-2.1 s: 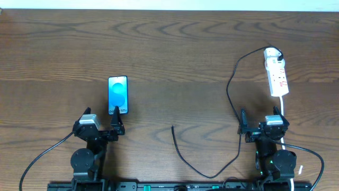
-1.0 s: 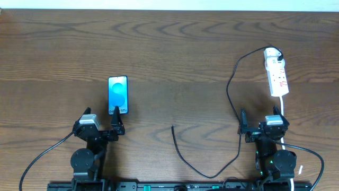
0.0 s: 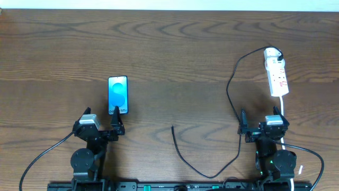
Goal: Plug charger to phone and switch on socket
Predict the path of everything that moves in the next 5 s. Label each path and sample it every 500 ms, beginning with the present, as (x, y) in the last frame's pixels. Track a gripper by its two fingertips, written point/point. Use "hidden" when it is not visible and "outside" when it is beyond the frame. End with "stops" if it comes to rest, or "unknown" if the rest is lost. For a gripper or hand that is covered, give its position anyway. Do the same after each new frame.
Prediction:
robot's left gripper: (91, 110)/(117, 108) (91, 110)/(117, 108) (91, 110)/(117, 108) (91, 110)/(117, 108) (91, 110)/(117, 108) (92, 111)/(117, 110) (90, 105)/(117, 103) (89, 92)/(116, 90) (88, 83)/(116, 80) (90, 79)/(117, 76) (95, 87)/(121, 84)

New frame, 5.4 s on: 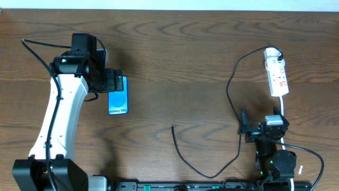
robot's left gripper: (95, 88)/(121, 85) (94, 87)/(121, 85) (95, 87)/(121, 85) (98, 90)/(123, 87) (102, 92)/(126, 89) (103, 90)/(126, 87) (103, 90)/(126, 87) (104, 94)/(127, 92) stops

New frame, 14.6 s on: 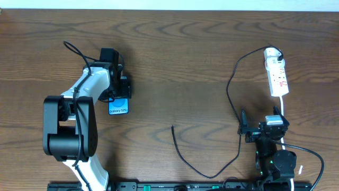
blue-screen smartphone: (119, 95) (118, 93) (121, 88) (140, 86) (154, 81) (158, 81) (160, 81) stops
robot's left gripper: (110, 97)/(127, 96) (109, 96)/(126, 95) (111, 90)/(129, 88) (135, 91)/(149, 83) (152, 88)/(159, 72) (157, 89)/(160, 69) (159, 89)/(161, 68) stops

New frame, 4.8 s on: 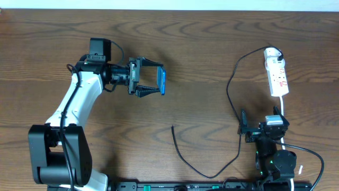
blue-screen smartphone: (161, 81) (162, 80) (162, 80) (162, 80) (162, 80) (162, 80) (158, 79) (153, 77) (152, 77) stops
robot's left gripper: (160, 87)/(162, 66) (161, 87)/(162, 66) (161, 87)/(162, 66) (161, 87)/(162, 66) (161, 87)/(162, 66) (161, 87)/(162, 66) (158, 87)/(160, 67) (152, 85)/(157, 67) (150, 84)/(156, 66) (150, 84)/(156, 66) (150, 81)/(155, 64)

